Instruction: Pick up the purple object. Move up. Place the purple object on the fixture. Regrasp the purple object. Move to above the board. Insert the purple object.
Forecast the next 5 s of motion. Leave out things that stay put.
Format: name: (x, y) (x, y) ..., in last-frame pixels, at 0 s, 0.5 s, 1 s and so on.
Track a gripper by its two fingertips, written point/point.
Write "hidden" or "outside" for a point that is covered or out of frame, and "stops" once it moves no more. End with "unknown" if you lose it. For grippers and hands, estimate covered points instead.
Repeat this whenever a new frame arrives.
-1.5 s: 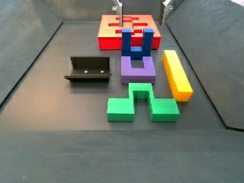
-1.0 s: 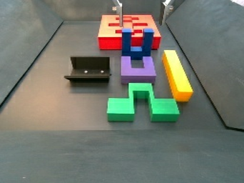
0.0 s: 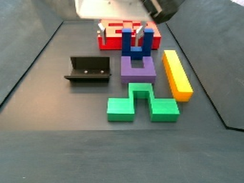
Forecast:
gripper: (104, 43)/(134, 45) (106, 49)/(132, 51) (108, 53)/(133, 54) (110, 57)/(134, 58) (110, 57)/(135, 59) (110, 58)/(135, 59) (111, 59)/(136, 59) (116, 63)/(131, 63) (119, 62)/(130, 63) (119, 62)/(130, 62) (117, 61)/(128, 61)

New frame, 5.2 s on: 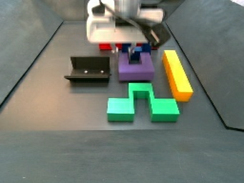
purple U-shaped block: (136, 66) (127, 57) (119, 47) (108, 39) (97, 35) (91, 38) (87, 49) (83, 57) (82, 59) stops
gripper: (117, 57)/(128, 57) (117, 48)/(129, 48) (102, 36)/(115, 37) (89, 26)/(102, 27) (80, 17)/(94, 19) (74, 23)/(87, 25) (68, 37)/(81, 38) (65, 43)/(78, 44) (56, 43)/(84, 46) (46, 27)/(77, 30) (40, 9)/(71, 12)

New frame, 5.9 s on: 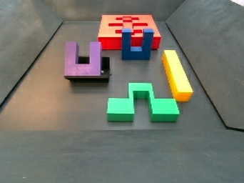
purple U-shaped block: (83, 59) (83, 59) (83, 59) (83, 59) (83, 59) (83, 59) (83, 59) (81, 59) (78, 58) stops
gripper: outside outside outside (36, 8)/(68, 11) (40, 14)/(70, 17) (44, 25)/(73, 28) (49, 37)/(77, 38) (51, 47)/(79, 48) (60, 50)/(72, 50) stops

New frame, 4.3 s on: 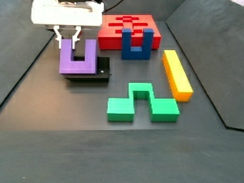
purple U-shaped block: (78, 57) (77, 59) (79, 59) (70, 22) hidden hidden hidden hidden hidden hidden hidden
gripper: (61, 49)/(73, 49) (60, 51)/(72, 51) (61, 51)/(74, 51) (48, 11)/(63, 12) outside outside outside outside outside outside outside

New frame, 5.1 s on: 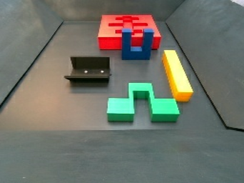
purple U-shaped block: hidden (129, 0) (127, 3) (125, 5) (124, 8) (124, 5) (127, 7) (128, 8) (127, 8) (128, 6) (129, 3)

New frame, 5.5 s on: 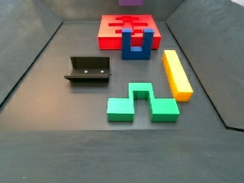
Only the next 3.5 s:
purple U-shaped block: (131, 1) (127, 3) (125, 5) (126, 6) (126, 8) (126, 11) (127, 14) (127, 16)
gripper: outside outside outside outside outside outside (114, 5)/(122, 5) (114, 11)/(122, 11)

